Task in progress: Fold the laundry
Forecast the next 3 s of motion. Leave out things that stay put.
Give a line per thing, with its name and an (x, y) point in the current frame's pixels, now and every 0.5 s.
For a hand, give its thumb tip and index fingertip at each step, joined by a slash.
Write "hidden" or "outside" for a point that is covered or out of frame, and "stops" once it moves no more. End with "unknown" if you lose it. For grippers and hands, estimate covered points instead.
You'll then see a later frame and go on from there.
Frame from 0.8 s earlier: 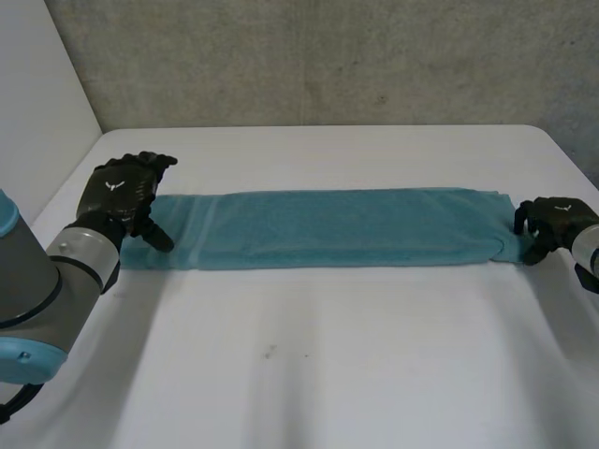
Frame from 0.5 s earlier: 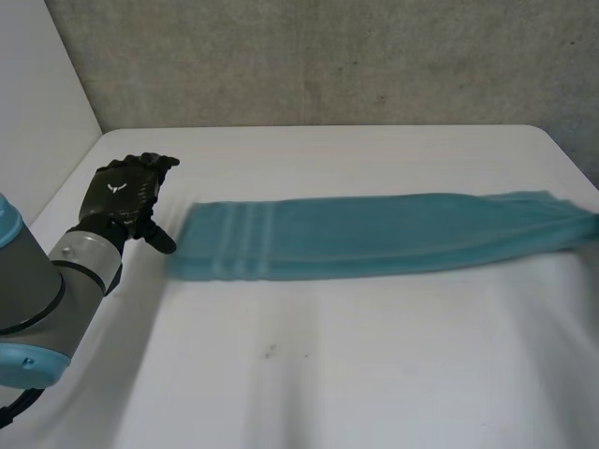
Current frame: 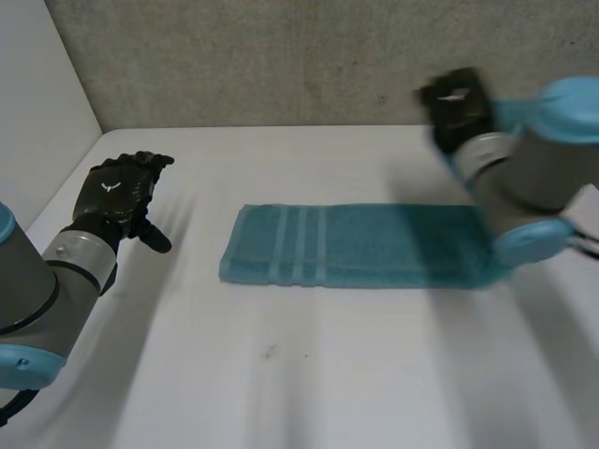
teal towel: (398, 236) (353, 242) (335, 244) (361, 250) (355, 257) (340, 259) (340, 259)
left hand: (168, 249)/(173, 161) (212, 239)/(225, 150) (262, 255)/(287, 169) (249, 255)/(275, 168) (237, 240)/(254, 148) (287, 261)/(300, 176) (301, 252)/(315, 165)
right hand: (443, 126)/(420, 94) (399, 195)/(382, 130) (420, 258)/(410, 207) (471, 234)/(462, 204) (394, 252)/(370, 195) (353, 272)/(329, 202) (387, 225)/(374, 152)

